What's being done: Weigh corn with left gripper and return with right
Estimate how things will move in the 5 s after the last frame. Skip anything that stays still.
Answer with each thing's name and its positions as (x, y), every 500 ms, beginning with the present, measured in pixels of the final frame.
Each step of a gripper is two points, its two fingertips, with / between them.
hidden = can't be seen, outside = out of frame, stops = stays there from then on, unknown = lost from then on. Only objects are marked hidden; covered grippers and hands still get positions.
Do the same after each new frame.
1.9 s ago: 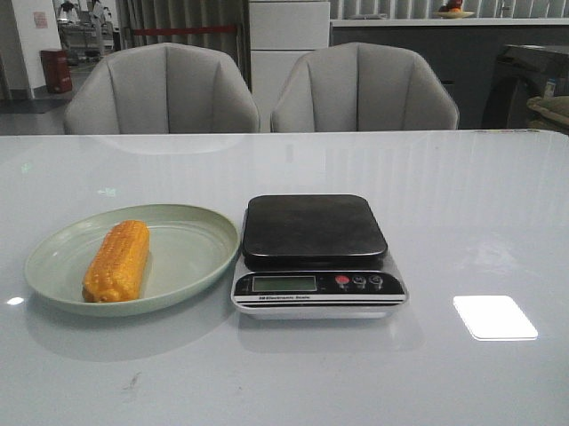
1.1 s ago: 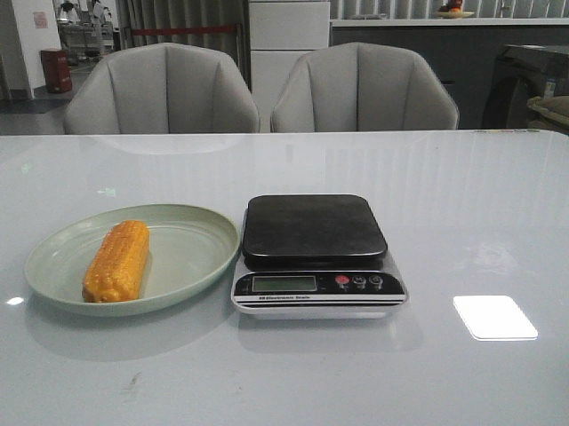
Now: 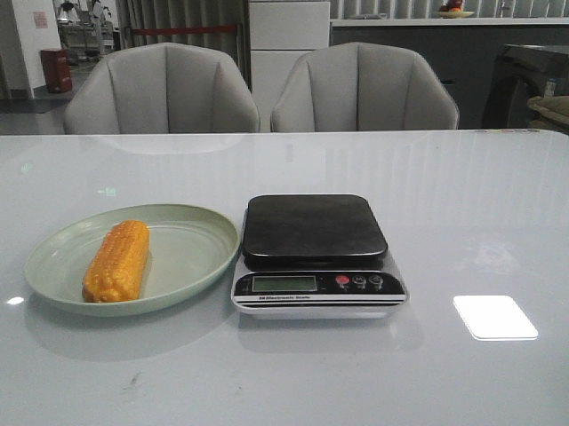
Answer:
orange corn cob: (117, 261) (117, 261) (117, 261) (117, 261) (117, 261) (117, 261) (132, 243) (147, 224) (202, 220) (270, 221) (310, 221)
robot's left gripper: outside outside outside outside outside (58, 227)/(121, 226) (99, 276)/(154, 277) (136, 260)/(166, 258) (237, 207)/(266, 205) (300, 226)/(333, 221) (305, 234)/(358, 226)

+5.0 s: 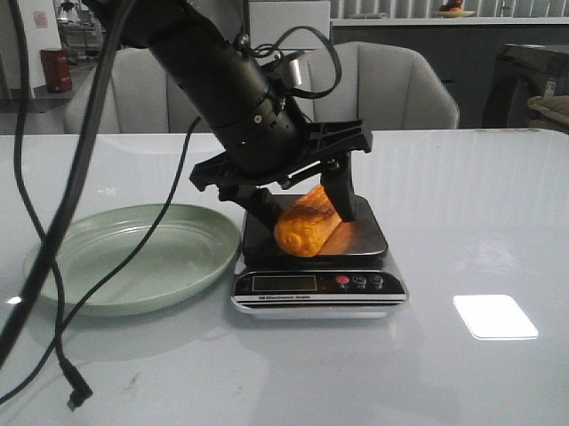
robot's left gripper: (304, 233)/(357, 226) (260, 168)/(316, 163) (142, 82)/(203, 75) outside outside stops
robot's right gripper: outside outside outside outside outside outside outside outside outside outside (414, 121)/(489, 143)

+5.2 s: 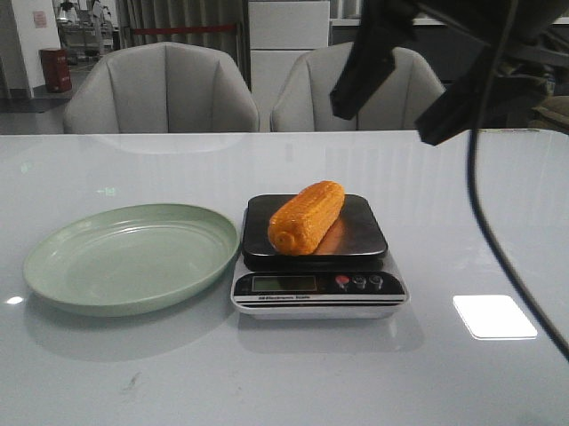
orange corn cob: (307, 217) (307, 217) (310, 219) (253, 222) (181, 225) (154, 245) (153, 257) stops
robot's right gripper: (353, 128)/(426, 152) (295, 173)/(360, 192) (271, 215)/(332, 229) (258, 205)/(304, 216) (149, 206)/(200, 217) (112, 246)/(169, 260) (130, 229)/(195, 243) (261, 145)/(324, 149) (404, 80)/(466, 83) (542, 58)/outside outside

